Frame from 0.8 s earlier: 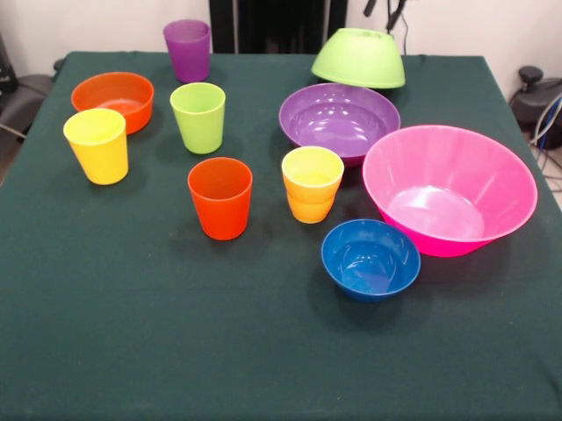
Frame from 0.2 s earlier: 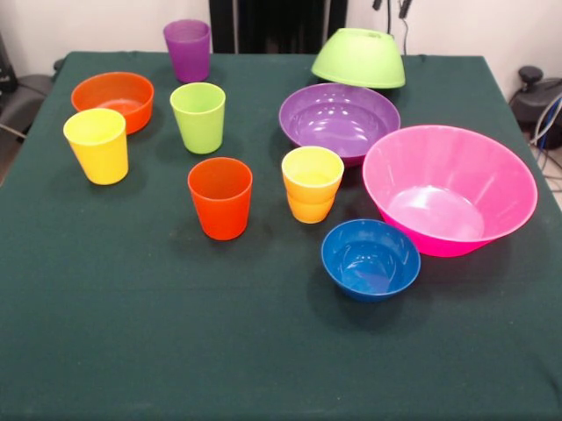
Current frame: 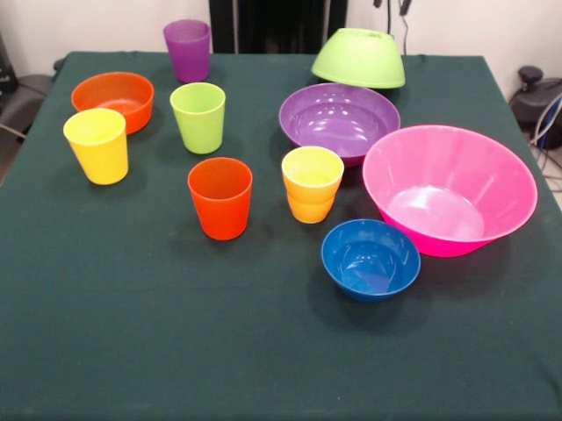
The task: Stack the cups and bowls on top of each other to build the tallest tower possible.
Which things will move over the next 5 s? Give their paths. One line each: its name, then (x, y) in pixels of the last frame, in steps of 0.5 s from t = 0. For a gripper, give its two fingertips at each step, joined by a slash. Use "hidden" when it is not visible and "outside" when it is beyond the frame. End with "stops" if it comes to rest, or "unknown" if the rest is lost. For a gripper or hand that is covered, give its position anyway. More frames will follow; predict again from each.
gripper: (401, 12)/(382, 6) (401, 11)/(382, 5) (384, 27)/(366, 20) (405, 50)/(385, 46) (407, 57)/(388, 53) (409, 59)/(390, 55) (410, 59)/(391, 56) (417, 58)/(397, 56) (435, 57)/(415, 59) (440, 57)/(419, 59) (440, 57)/(418, 60)

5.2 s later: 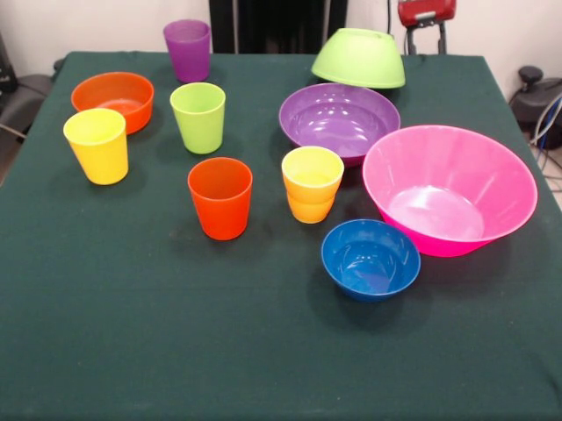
gripper: (440, 56)/(418, 60) (439, 54)/(416, 58) (440, 49)/(417, 54) (447, 45)/(424, 51) (449, 45)/(426, 51) (447, 46)/(424, 52) (448, 45)/(425, 52) (449, 39)/(426, 46) (449, 36)/(425, 43) (451, 36)/(428, 43) (465, 32)/(442, 42)

